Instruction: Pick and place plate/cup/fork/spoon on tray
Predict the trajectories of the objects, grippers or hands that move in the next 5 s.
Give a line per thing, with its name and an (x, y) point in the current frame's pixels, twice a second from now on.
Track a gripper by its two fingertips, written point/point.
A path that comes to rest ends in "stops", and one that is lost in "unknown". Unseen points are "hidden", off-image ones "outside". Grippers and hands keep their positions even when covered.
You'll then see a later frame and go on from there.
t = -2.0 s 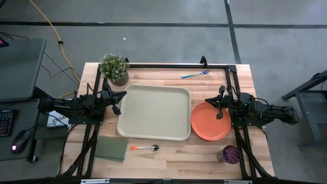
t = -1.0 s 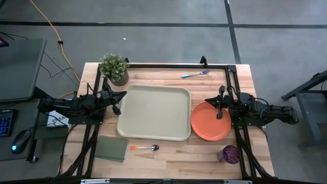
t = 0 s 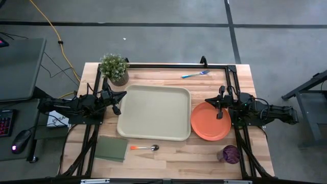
orange plate: (211, 121) (211, 121) (211, 121) (211, 121) (211, 121) (211, 121) (211, 121) (211, 123) (207, 120) (202, 107) (186, 107)
robot's right gripper: (205, 100)/(205, 100) (205, 100)/(205, 100) (205, 99)/(205, 99) (209, 87)/(210, 84) (210, 101)/(215, 97) (212, 107)/(217, 102) (213, 108)/(218, 103) (216, 106)/(217, 106) (221, 107)/(221, 107) (218, 95)/(218, 95) (201, 95)/(201, 95)

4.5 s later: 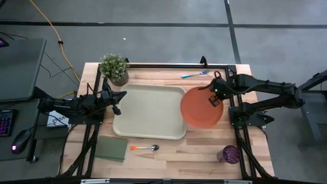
orange plate: (202, 107) (186, 107) (171, 108) (156, 108) stops
robot's right gripper: (218, 95)/(218, 95) (201, 95)/(201, 95) (174, 95)/(174, 95) (170, 96)/(170, 96) (169, 97)/(169, 97) (169, 97)/(169, 97) (168, 96)/(168, 96) (168, 95)/(170, 93) (175, 95)/(177, 92) (179, 110)/(179, 108) (179, 106)/(179, 106)

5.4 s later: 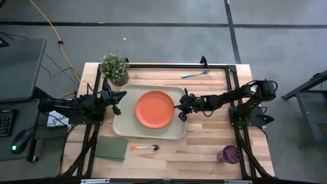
robot's right gripper: (178, 109)/(178, 109) (174, 112)/(174, 112) (170, 110)/(170, 110) (176, 113)/(176, 113) (172, 110)/(172, 110) (172, 105)/(172, 105) (184, 81)/(184, 81) (189, 75)/(194, 75) (190, 74)/(195, 74) (191, 75)/(195, 75) (191, 80)/(194, 79)

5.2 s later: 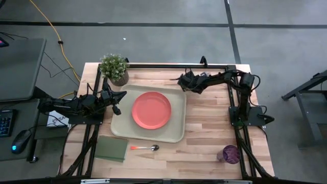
blue-handled fork: (197, 77) (203, 81) (202, 91) (201, 100) (201, 103) (202, 103) (203, 103) (203, 103) (203, 103) (194, 103) (182, 102)
robot's right gripper: (193, 83)/(196, 81) (199, 87)/(201, 84) (195, 98)/(196, 95) (198, 109)/(199, 106) (198, 105)/(201, 102) (201, 102)/(205, 101) (202, 100)/(205, 99) (201, 101)/(205, 100) (202, 100)/(203, 100) (201, 98)/(201, 98) (181, 99)/(181, 99)

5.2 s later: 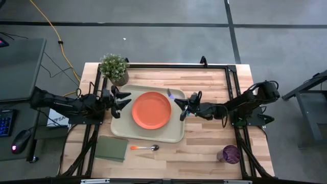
blue-handled fork: (178, 102) (172, 105) (166, 109) (160, 112) (160, 112) (160, 112) (159, 110) (155, 111) (150, 115) (151, 125) (153, 133)
robot's left gripper: (131, 94)/(132, 100) (148, 98)/(149, 106) (151, 104)/(151, 114) (156, 104)/(156, 112) (155, 106)/(156, 110) (155, 106)/(156, 109) (155, 105)/(156, 107) (150, 103)/(150, 105) (146, 109)/(146, 112) (148, 120)/(147, 122) (152, 129)/(150, 131)
robot's right gripper: (174, 100)/(174, 100) (159, 105)/(159, 105) (158, 112)/(158, 112) (157, 112)/(157, 112) (157, 111)/(157, 111) (157, 112)/(157, 111) (157, 113)/(158, 107) (162, 110)/(164, 102) (165, 114)/(166, 106) (166, 128)/(164, 120) (163, 130)/(160, 121)

